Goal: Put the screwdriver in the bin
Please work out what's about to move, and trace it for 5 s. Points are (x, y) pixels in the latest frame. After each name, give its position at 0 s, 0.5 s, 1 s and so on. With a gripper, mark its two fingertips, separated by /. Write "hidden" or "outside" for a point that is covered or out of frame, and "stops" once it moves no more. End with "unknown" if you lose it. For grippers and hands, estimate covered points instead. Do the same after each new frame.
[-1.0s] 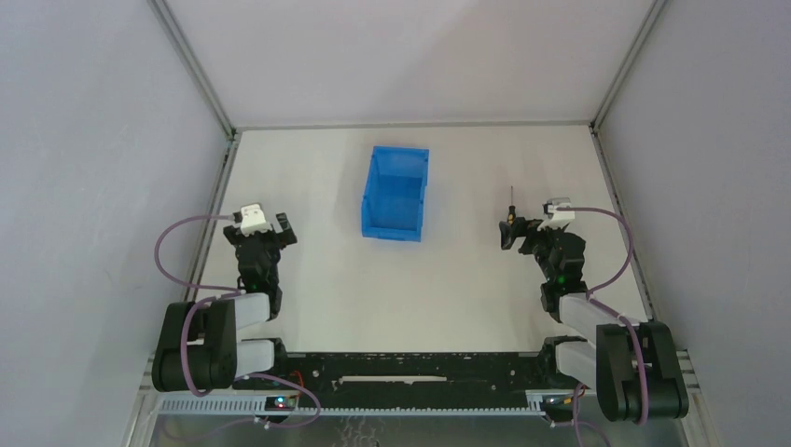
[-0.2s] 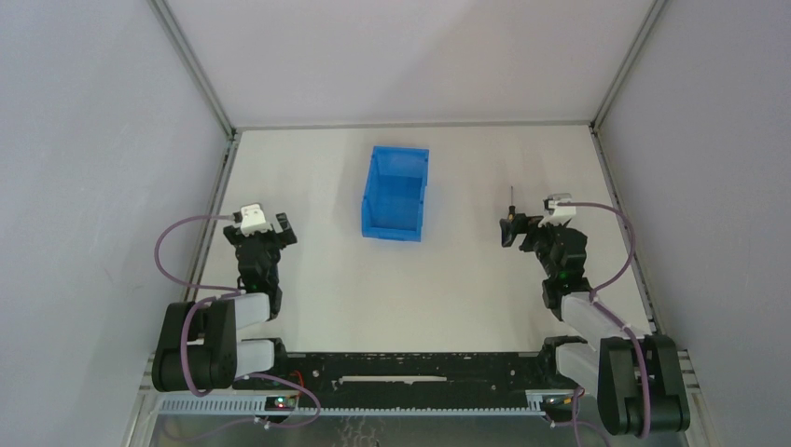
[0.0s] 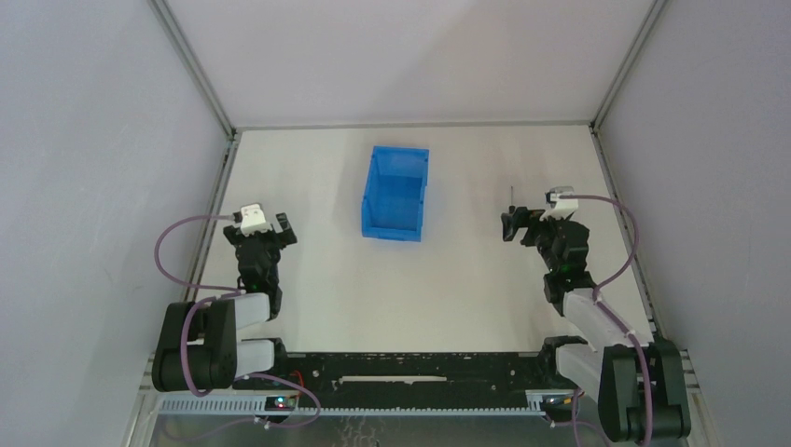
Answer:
black and yellow screwdriver: (512, 211) (512, 211) (512, 211) (512, 211) (512, 211) (512, 211) (512, 211) (515, 202) (532, 173) (536, 154) (486, 154)
right gripper: (506, 238)/(524, 243) (515, 213)/(536, 218) (527, 199)/(551, 205) (524, 197)/(547, 203) (508, 194)/(532, 200) (496, 208)/(522, 212) (500, 215)/(518, 217) (511, 211)/(519, 212) (526, 190)/(535, 192) (530, 178)/(538, 180) (482, 177)/(492, 178)

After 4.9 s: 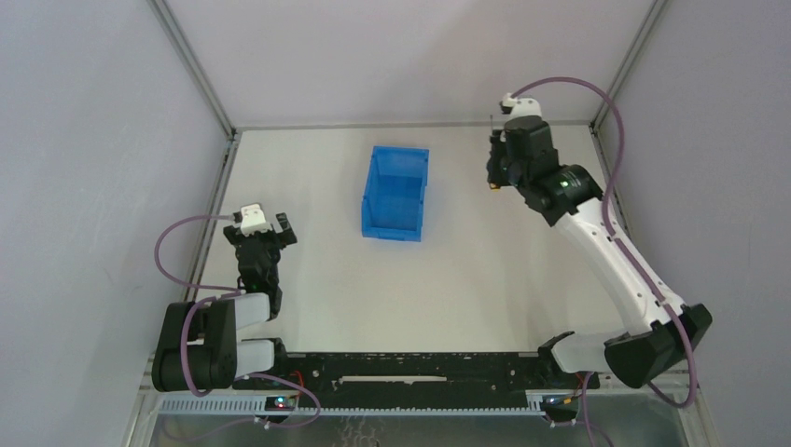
black and yellow screwdriver: (493, 156) (425, 145) (398, 157) (392, 182) (390, 203) (396, 207) stops
right gripper: (489, 178)/(499, 179) (421, 168)/(431, 168) (394, 176)/(404, 176) (388, 197)/(398, 197) (387, 215)/(397, 214) (382, 217)/(405, 215) (380, 196)/(407, 195) (377, 170)/(411, 167) (373, 163)/(419, 160) (436, 159)/(467, 160) (503, 155)/(531, 161)

